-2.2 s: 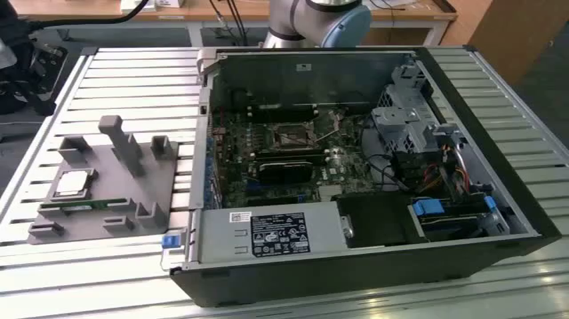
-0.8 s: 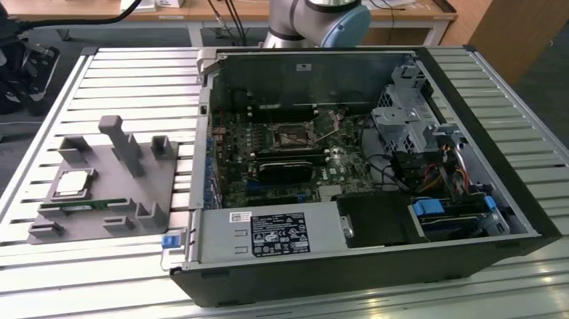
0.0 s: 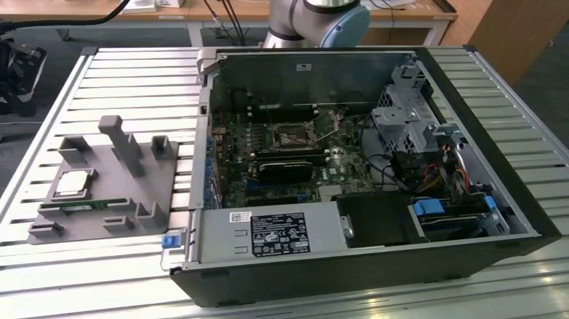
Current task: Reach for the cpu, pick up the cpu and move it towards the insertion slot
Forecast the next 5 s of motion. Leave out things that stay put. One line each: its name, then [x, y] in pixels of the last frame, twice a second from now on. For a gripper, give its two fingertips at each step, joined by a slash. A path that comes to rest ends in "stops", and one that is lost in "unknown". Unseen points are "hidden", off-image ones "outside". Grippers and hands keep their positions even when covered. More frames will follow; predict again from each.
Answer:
black robot gripper: [0, 111]/[28, 113] [0, 113]/[22, 115] [0, 115]/[21, 117] [0, 119]/[22, 119] [3, 123]/[31, 122] [5, 127]/[39, 126] [8, 131]/[48, 129] [10, 133]/[50, 131] [12, 135]/[51, 134] [14, 137]/[52, 136] [16, 140]/[54, 138]

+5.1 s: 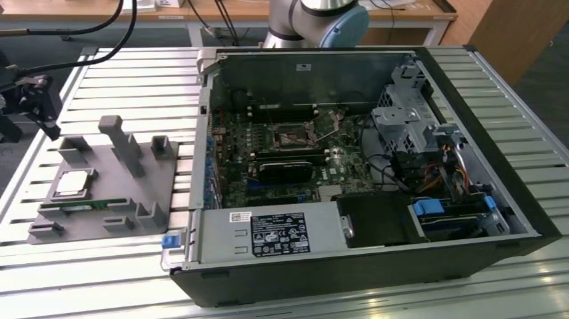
black robot gripper: [16, 140]/[54, 138] [18, 142]/[56, 140] [20, 144]/[59, 142] [22, 147]/[61, 144] [24, 149]/[63, 146] [26, 152]/[65, 149] [29, 155]/[66, 153] [31, 159]/[68, 156] [34, 162]/[69, 159] [34, 164]/[73, 162] [35, 166]/[76, 164]

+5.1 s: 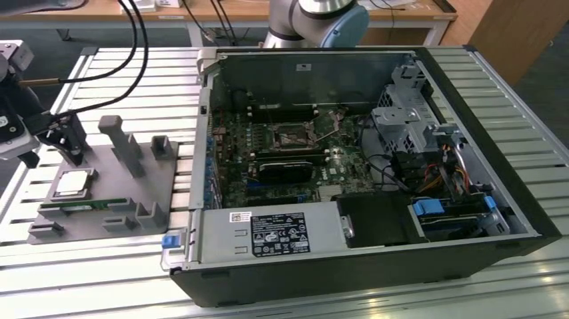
black robot gripper: [35, 167]/[76, 164] [36, 168]/[78, 166] [38, 170]/[79, 167] [39, 172]/[81, 169] [41, 174]/[82, 171] [42, 176]/[83, 173] [44, 178]/[85, 175] [46, 180]/[86, 177] [47, 182]/[87, 179] [49, 184]/[88, 180] [51, 186]/[90, 181]

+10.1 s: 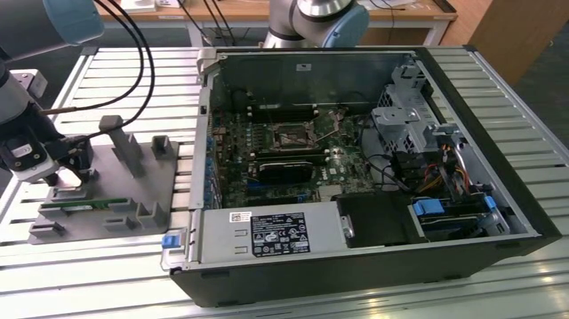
silver CPU: [68, 177] [67, 177] [66, 176] [66, 175] [65, 175] [65, 174] [64, 173] [63, 173] [61, 171] [60, 169] [58, 168]
black robot gripper: [53, 184]/[84, 182] [52, 184]/[83, 181] [51, 183]/[82, 180] [51, 183]/[82, 180] [50, 182]/[81, 179] [50, 181]/[81, 178] [49, 180]/[80, 178] [48, 180]/[79, 177] [46, 178]/[77, 175] [44, 176]/[76, 173] [42, 174]/[74, 171]

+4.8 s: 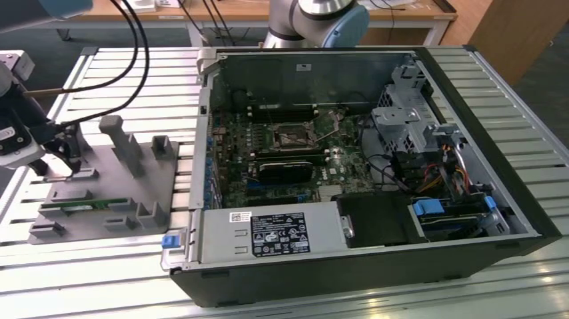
silver CPU: [59, 168] [57, 167] [55, 165] [53, 163] [52, 162] [50, 161] [49, 159] [48, 158] [46, 156] [45, 154] [43, 152]
black robot gripper: [43, 175]/[75, 172] [41, 173]/[73, 170] [39, 171]/[72, 168] [37, 169]/[70, 167] [36, 168]/[69, 166] [34, 167]/[68, 164] [33, 165]/[67, 163] [31, 163]/[66, 161] [29, 161]/[64, 160] [27, 160]/[63, 158] [25, 158]/[61, 155]

